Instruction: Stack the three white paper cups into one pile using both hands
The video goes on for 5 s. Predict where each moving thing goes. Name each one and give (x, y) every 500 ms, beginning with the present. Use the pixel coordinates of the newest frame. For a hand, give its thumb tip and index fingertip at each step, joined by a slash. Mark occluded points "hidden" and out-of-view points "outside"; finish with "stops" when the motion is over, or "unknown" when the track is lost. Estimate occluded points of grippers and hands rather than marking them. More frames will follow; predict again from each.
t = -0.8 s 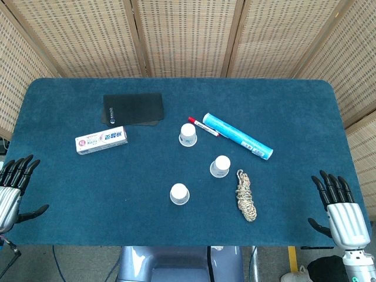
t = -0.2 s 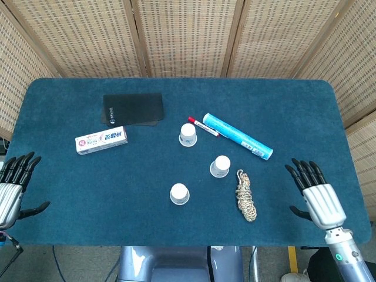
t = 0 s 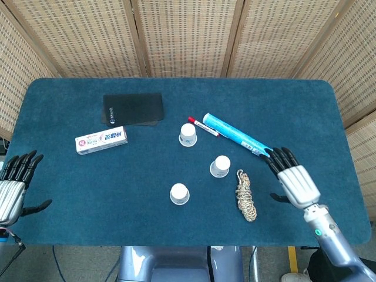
white paper cup: (220, 167) (220, 167) (220, 167) (218, 166) (199, 140) (193, 132) (189, 127) (188, 131) stops
left robot hand: (52, 200)/(43, 155) (50, 196)/(41, 151) (50, 195)/(40, 150) (50, 194)/(41, 150) (48, 193)/(38, 148) (48, 191)/(37, 146) (47, 190)/(36, 145) (47, 190)/(37, 145) (55, 193)/(48, 148) (87, 201)/(93, 157) (137, 205)/(160, 172)
right robot hand: (270, 194)/(260, 155) (226, 177)/(210, 145) (226, 176)/(215, 152) (222, 173)/(216, 154) (203, 148)/(197, 126) (196, 140)/(191, 119) (190, 134)/(186, 114) (195, 135)/(186, 103) (224, 142)/(212, 101) (283, 170)/(278, 130) (307, 194)/(310, 153)

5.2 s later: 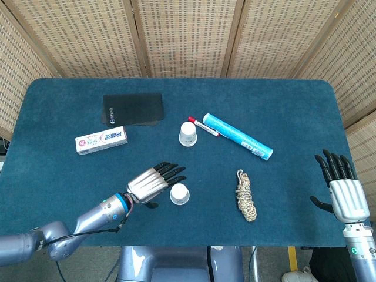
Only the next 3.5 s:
white paper cup: (179, 194) (182, 192) (184, 183) (189, 154) (192, 128) (190, 126) (188, 129) (187, 130)
left robot hand: (157, 206)/(186, 177) (177, 198)/(199, 181) (179, 190)/(196, 174) (184, 161)/(196, 143) (189, 135)/(196, 117) (187, 133)/(194, 115) (186, 135)/(199, 102) (176, 134)/(190, 94)
right robot hand: (311, 197)/(315, 155) (313, 195)/(320, 153) (314, 194)/(321, 152) (314, 194)/(322, 151) (315, 193)/(324, 151) (317, 192)/(327, 150) stops

